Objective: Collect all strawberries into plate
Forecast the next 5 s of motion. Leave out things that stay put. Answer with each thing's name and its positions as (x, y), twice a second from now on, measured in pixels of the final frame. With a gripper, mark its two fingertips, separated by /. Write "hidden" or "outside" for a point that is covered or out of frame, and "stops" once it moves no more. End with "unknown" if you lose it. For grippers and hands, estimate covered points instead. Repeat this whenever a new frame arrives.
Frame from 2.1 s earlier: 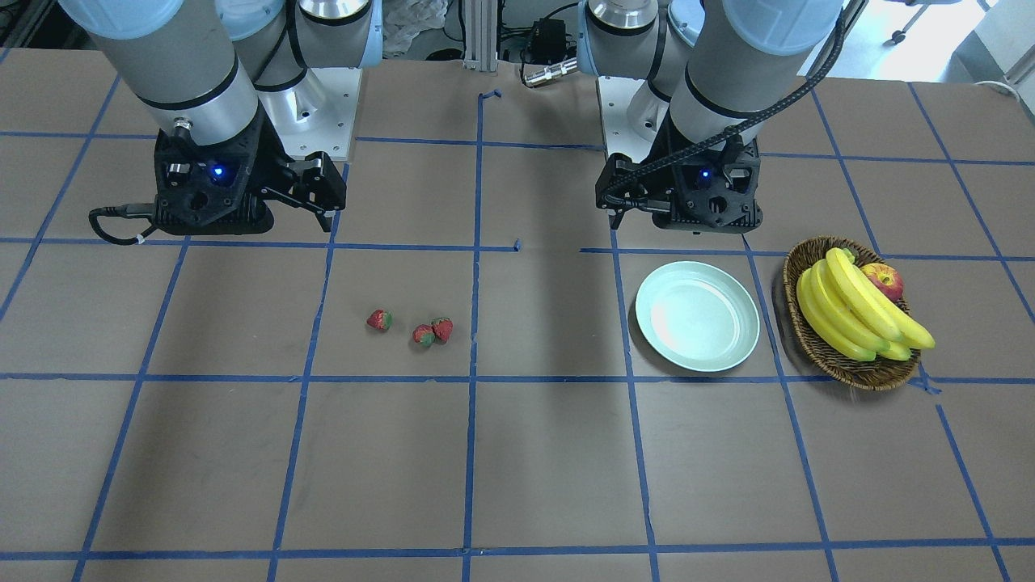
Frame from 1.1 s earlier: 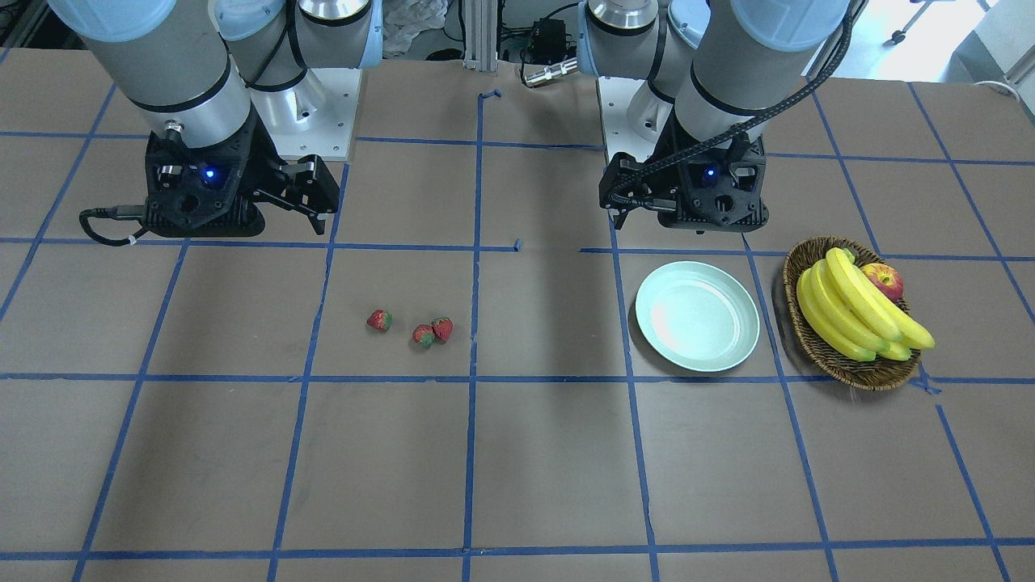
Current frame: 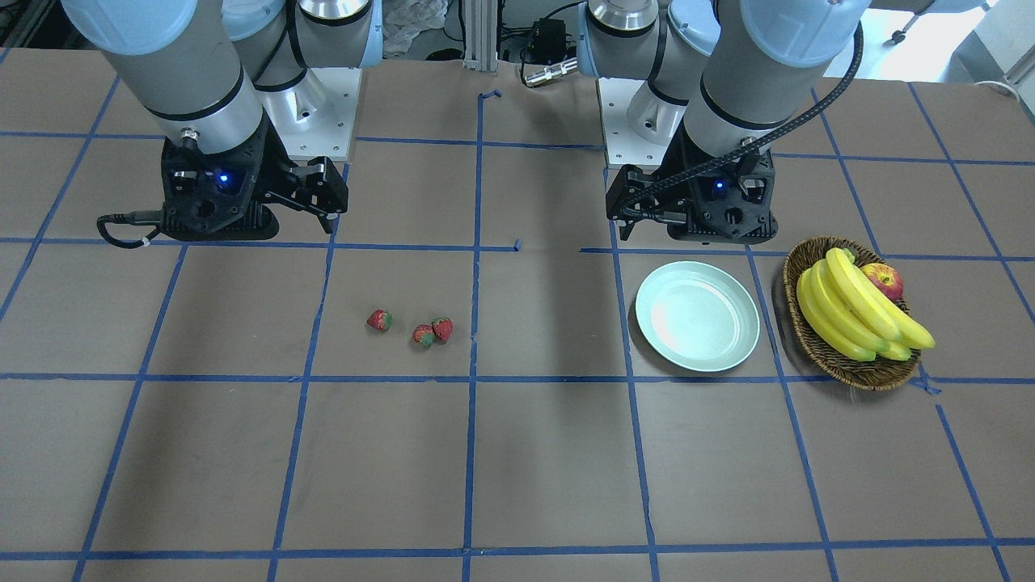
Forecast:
robot's left gripper: (699, 238)/(626, 235) (702, 240)/(628, 237) (709, 246)/(636, 244) (705, 251)/(634, 249) (702, 253)/(632, 251) (701, 253)/(631, 252) (700, 253)/(631, 251) (706, 255)/(636, 253) (742, 269)/(674, 266) (751, 282)/(686, 280) (750, 285)/(685, 284)
robot's right gripper: (330, 228)/(250, 230) (356, 246)/(282, 250) (372, 290)/(305, 295) (390, 307)/(333, 312) (398, 313)/(345, 318) (399, 314)/(349, 319) (390, 317)/(362, 320) (383, 324)/(359, 326) (408, 330)/(381, 334) (498, 308)/(472, 315) (534, 321)/(511, 329)

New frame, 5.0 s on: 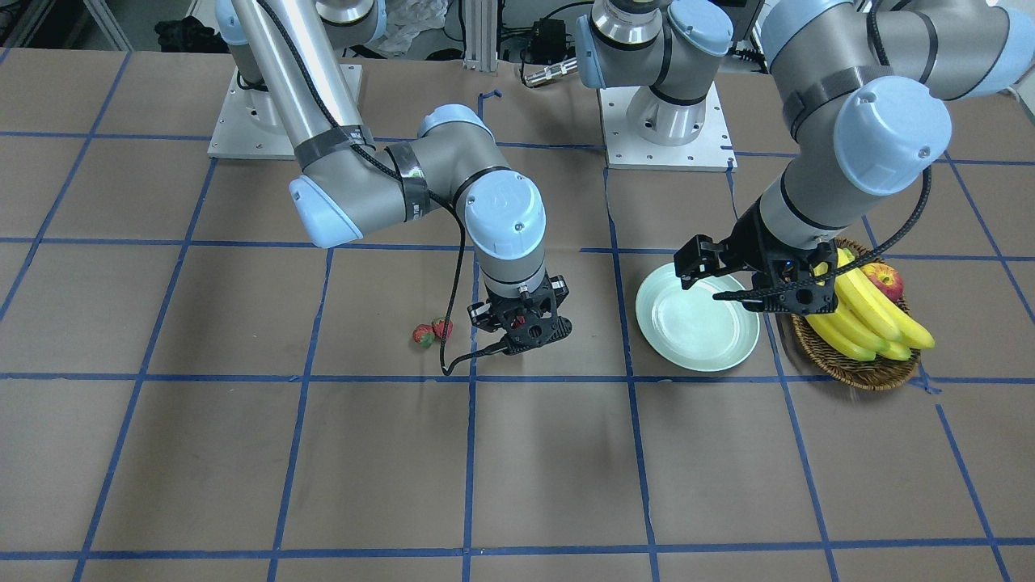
robot's left gripper: (750, 285)/(685, 284) (749, 286)/(685, 285) (750, 288)/(686, 287) (750, 291)/(684, 290) (743, 292)/(677, 289) (740, 291)/(674, 289) (736, 291)/(671, 288) (735, 292)/(670, 289) (729, 290)/(665, 287) (721, 288)/(658, 284) (720, 288)/(656, 284)
robot's right gripper: (534, 321)/(511, 329) (539, 320)/(511, 330) (547, 305)/(492, 326) (480, 316)/(424, 344) (438, 323)/(387, 356) (430, 328)/(378, 354) (436, 335)/(380, 352) (439, 357)/(380, 357) (437, 363)/(387, 338) (443, 354)/(401, 320) (439, 352)/(403, 318)

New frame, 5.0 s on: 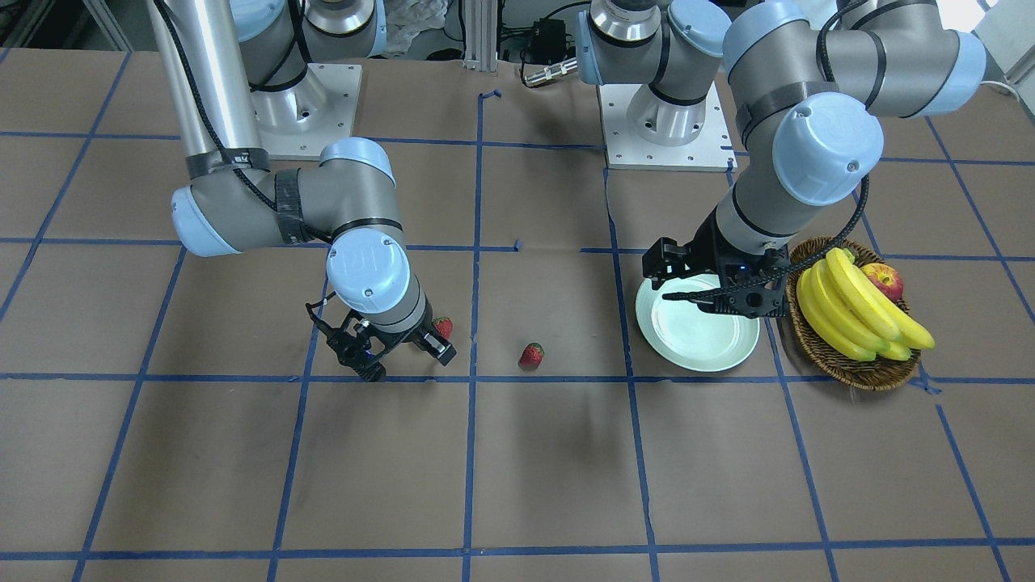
robot's right gripper: (439, 352)/(403, 318) (436, 353)/(402, 321) (432, 352)/(400, 323) (429, 348)/(405, 324) (426, 345)/(413, 331) (419, 346)/(403, 333) (474, 320)/(454, 311) (513, 311)/(494, 306) (514, 312)/(494, 307) (532, 310)/(480, 299) (498, 312)/(440, 315)

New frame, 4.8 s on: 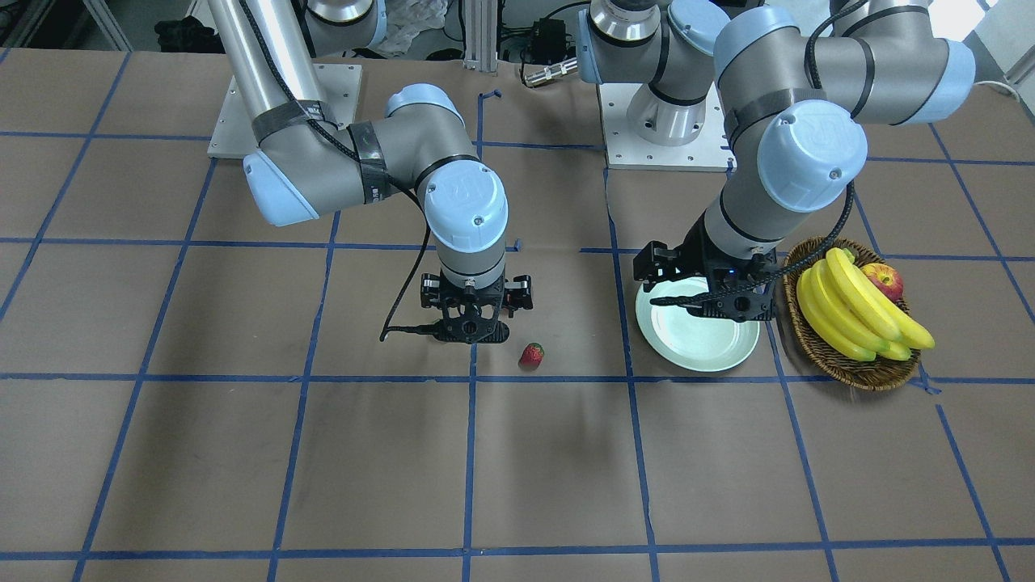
red strawberry: hidden hidden (442, 330) (442, 330) (442, 330) hidden hidden (535, 302) (544, 302) (560, 302) hidden
robot's left gripper: (711, 289)/(648, 286) (696, 287)/(632, 283) (689, 289)/(625, 286) (688, 291)/(624, 287) (688, 291)/(624, 288) (692, 294)/(628, 290) (720, 294)/(654, 293) (741, 297)/(675, 298) stops
robot's right gripper: (510, 312)/(452, 310) (481, 309)/(426, 322) (465, 307)/(413, 325) (456, 315)/(417, 329) (449, 319)/(426, 328) (447, 325)/(429, 331) (463, 325)/(443, 331) (518, 301)/(500, 307) (556, 289)/(540, 296) (566, 290)/(549, 298) (582, 282)/(533, 300)

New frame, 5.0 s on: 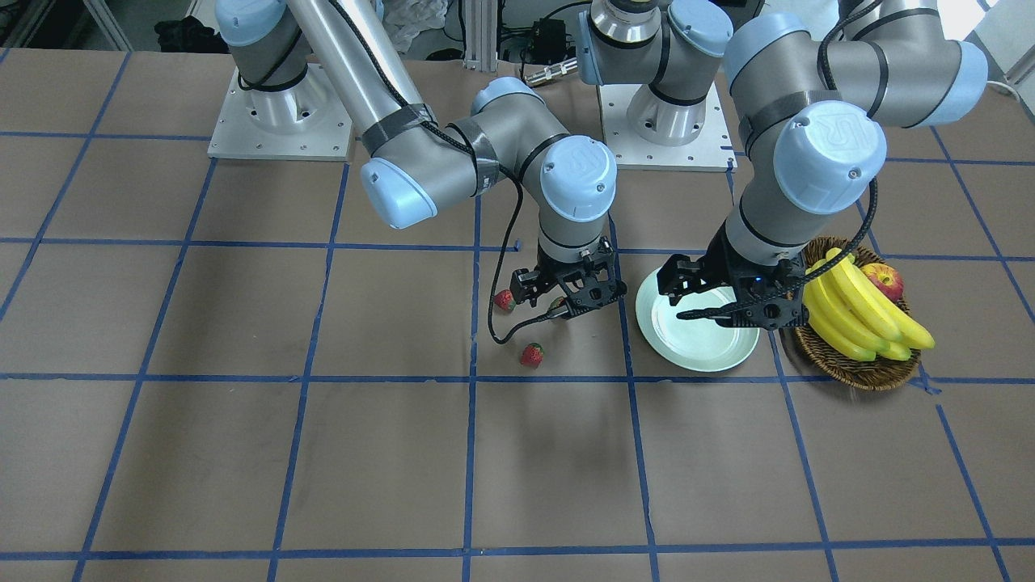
robot's left gripper: (739, 298)/(673, 299) (718, 294)/(654, 300) (648, 286)/(588, 294) (599, 289)/(545, 299) (589, 297)/(538, 307) (579, 302)/(542, 310) (577, 306)/(559, 310) (642, 303)/(622, 304) (711, 306)/(691, 305) (729, 322)/(691, 320) (719, 340)/(661, 338)
robot's right gripper: (582, 282)/(534, 300) (516, 269)/(454, 283) (407, 262)/(333, 273) (351, 250)/(272, 260) (349, 248)/(270, 258) (350, 248)/(272, 258) stops

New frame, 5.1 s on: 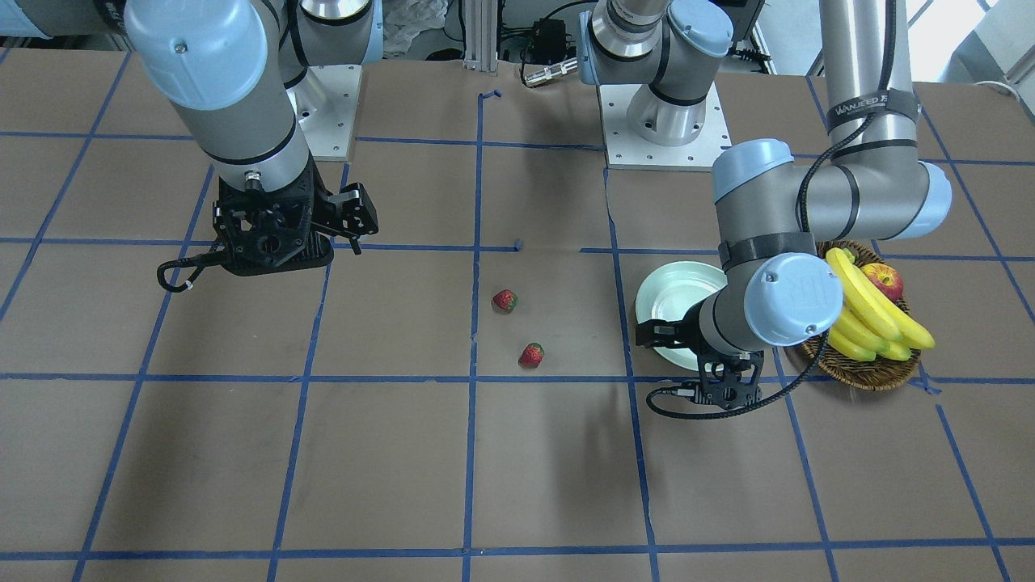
red strawberry: (532, 354) hidden hidden hidden (532, 354) (553, 358) hidden hidden hidden hidden hidden
robot's left gripper: (706, 344)/(647, 342) (630, 356)/(572, 357) (562, 357)/(513, 359) (547, 354)/(503, 357) (537, 350)/(512, 352) (554, 353)/(534, 354) (638, 341)/(617, 338) (699, 322)/(679, 317) (718, 320)/(683, 310) (677, 321)/(627, 312) (580, 301)/(532, 298)

